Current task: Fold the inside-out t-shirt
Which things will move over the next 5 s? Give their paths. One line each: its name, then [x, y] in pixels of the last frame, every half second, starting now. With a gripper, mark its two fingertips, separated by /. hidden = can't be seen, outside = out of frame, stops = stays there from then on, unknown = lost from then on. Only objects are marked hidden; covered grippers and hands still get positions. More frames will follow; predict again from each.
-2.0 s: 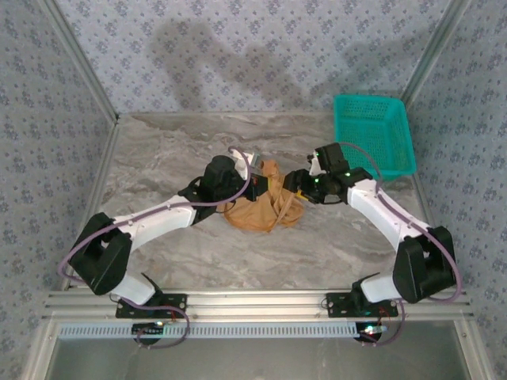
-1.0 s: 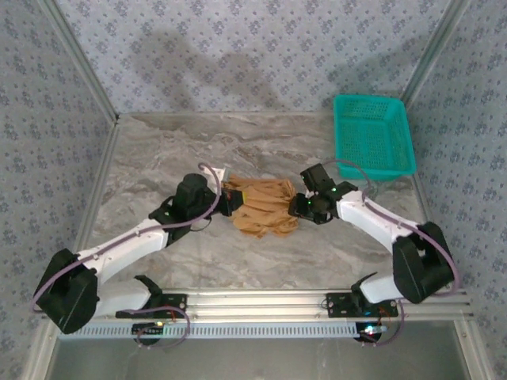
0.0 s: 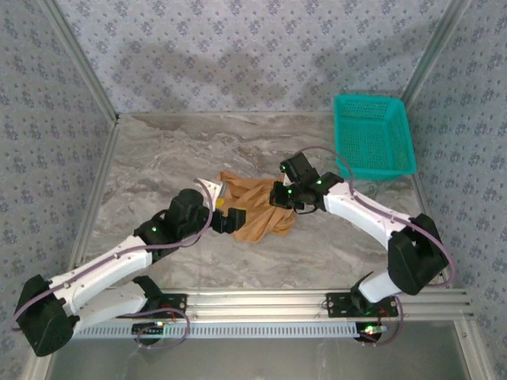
orange t-shirt: [257, 206] [260, 203] [259, 189] [259, 175] [257, 192] [255, 198] [251, 208] [258, 202] [266, 194] stops
robot's left gripper: [224, 202]/[245, 210] [235, 205]/[254, 211] [243, 206]/[255, 209] [250, 139]/[250, 139] [247, 185]/[247, 185] [244, 188]/[244, 188] [233, 183]/[251, 185] [255, 209]/[263, 211] [235, 124]/[235, 124] [250, 160]/[250, 160] [253, 156]/[253, 156]
robot's right gripper: [272, 201]/[272, 201] [276, 212]/[277, 212] [280, 217]/[281, 217] [292, 193]/[293, 193] [289, 220]/[300, 221] [272, 204]/[282, 206] [278, 232]/[278, 232] [283, 230]/[284, 230] [304, 225]/[304, 225] [292, 211]/[297, 212] [263, 185]/[264, 185]

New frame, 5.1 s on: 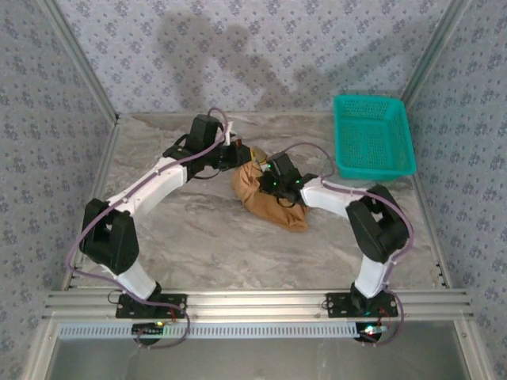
orange t-shirt: [269, 195] [255, 195] [255, 194] [255, 193] [256, 190] [256, 189] [255, 189] [254, 188] [264, 197] [263, 203] [261, 205]
robot's left gripper: [253, 157]/[253, 157] [250, 156]/[250, 156] [247, 157]/[247, 157] [246, 156]/[246, 156] [229, 133]/[229, 133] [244, 161]/[244, 161] [245, 161]/[245, 161] [220, 150]/[220, 150] [237, 174]/[237, 174] [230, 192]/[230, 192] [218, 195]/[228, 193]
robot's right gripper: [264, 183]/[267, 184] [249, 189]/[261, 193] [256, 186]/[265, 188] [254, 187]/[255, 187] [282, 189]/[283, 189] [275, 214]/[287, 214] [257, 193]/[264, 192] [299, 194]/[300, 194] [302, 207]/[304, 207] [278, 241]/[284, 239] [284, 197]/[297, 199]

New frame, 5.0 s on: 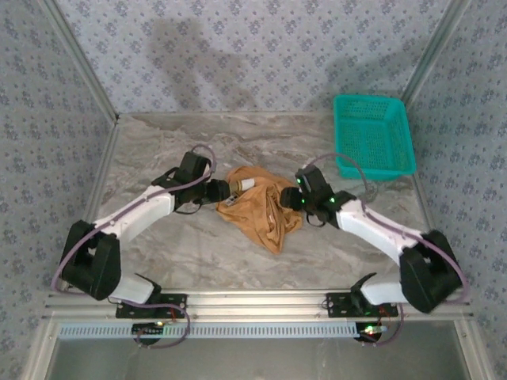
orange t-shirt: [261, 205] [263, 206] [273, 197] [283, 190] [288, 188] stops
robot's left gripper: [218, 195]/[227, 193] [251, 222]/[265, 223] [269, 226]/[269, 226] [207, 102]/[207, 102] [199, 132]/[199, 132] [267, 194]/[282, 194] [298, 210]/[318, 212] [296, 215]/[296, 215] [251, 135]/[251, 135] [236, 160]/[239, 159] [281, 199]/[297, 200]
robot's right gripper: [284, 198]/[298, 200] [273, 192]/[274, 193] [284, 187]/[285, 187] [311, 97]/[312, 98] [310, 149]/[311, 149] [301, 162]/[302, 163] [305, 161]/[306, 162] [310, 164]/[311, 164] [319, 168]/[320, 169] [312, 170]/[312, 170] [308, 170]/[308, 171]

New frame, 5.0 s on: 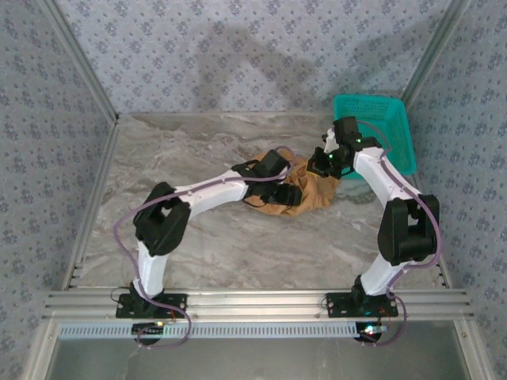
orange t-shirt: [290, 184] [288, 184] [287, 184] [281, 177] [272, 166] [265, 159] [272, 153] [263, 187] [256, 187] [258, 188] [268, 189]
robot's left gripper: [281, 199]/[297, 200] [280, 184]/[280, 184] [255, 150]/[255, 150] [253, 154]/[253, 154] [231, 121]/[231, 121] [209, 98]/[209, 98] [164, 79]/[164, 79] [200, 149]/[200, 149] [192, 147]/[192, 147] [190, 169]/[190, 169] [198, 189]/[207, 185]
robot's right gripper: [308, 170]/[308, 171] [314, 175]/[315, 175] [314, 170]/[317, 171] [294, 195]/[305, 196] [316, 206]/[316, 206] [326, 170]/[327, 170] [346, 122]/[346, 122] [300, 142]/[313, 147] [253, 236]/[269, 232] [299, 218]/[300, 218] [275, 209]/[290, 206]

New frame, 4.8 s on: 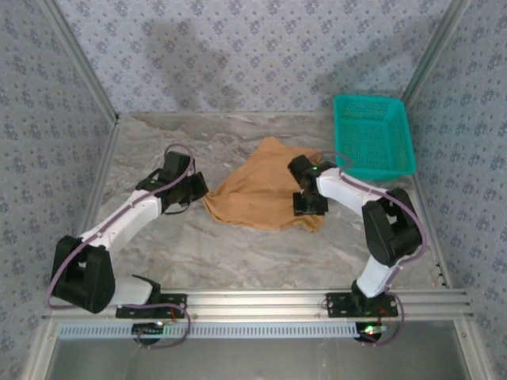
robot's left gripper: [203, 188]/[203, 188] [179, 194]/[187, 190] [177, 216]/[182, 211] [185, 218]/[199, 206] [198, 198]/[204, 192] [204, 193]/[207, 190] [221, 202]/[236, 199] [230, 190]/[230, 190] [239, 181]/[239, 181] [239, 171]/[239, 171] [238, 169]/[238, 169]
robot's right gripper: [300, 214]/[313, 214] [233, 208]/[245, 203] [225, 217]/[228, 216] [223, 207]/[223, 207] [218, 202]/[219, 202] [250, 187]/[251, 187] [249, 190]/[250, 190] [250, 190]/[251, 190] [270, 184]/[271, 184] [266, 186]/[272, 187] [240, 184]/[246, 185]

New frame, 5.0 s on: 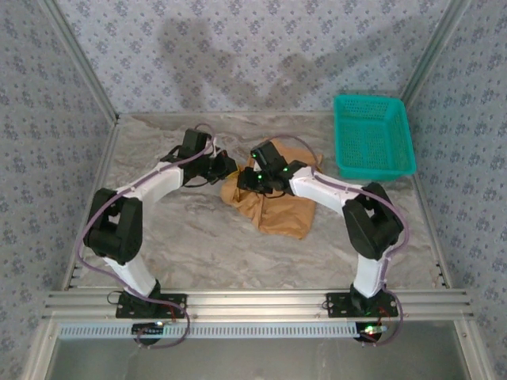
robot's left gripper: [238, 169]/[238, 169] [232, 167]/[232, 167] [230, 169]/[230, 169] [225, 167]/[225, 167] [212, 177]/[212, 177] [211, 174]/[212, 174] [193, 183]/[201, 180] [209, 198]/[219, 193] [223, 194]/[223, 194] [222, 159]/[222, 159] [222, 198]/[236, 193]
robot's right gripper: [240, 184]/[246, 185] [236, 182]/[246, 185] [239, 181]/[240, 181] [243, 183]/[244, 183] [250, 185]/[250, 185] [246, 190]/[247, 190] [224, 202]/[234, 205] [234, 214]/[234, 215] [236, 222]/[237, 222] [252, 217]/[252, 217] [245, 208]/[246, 208]

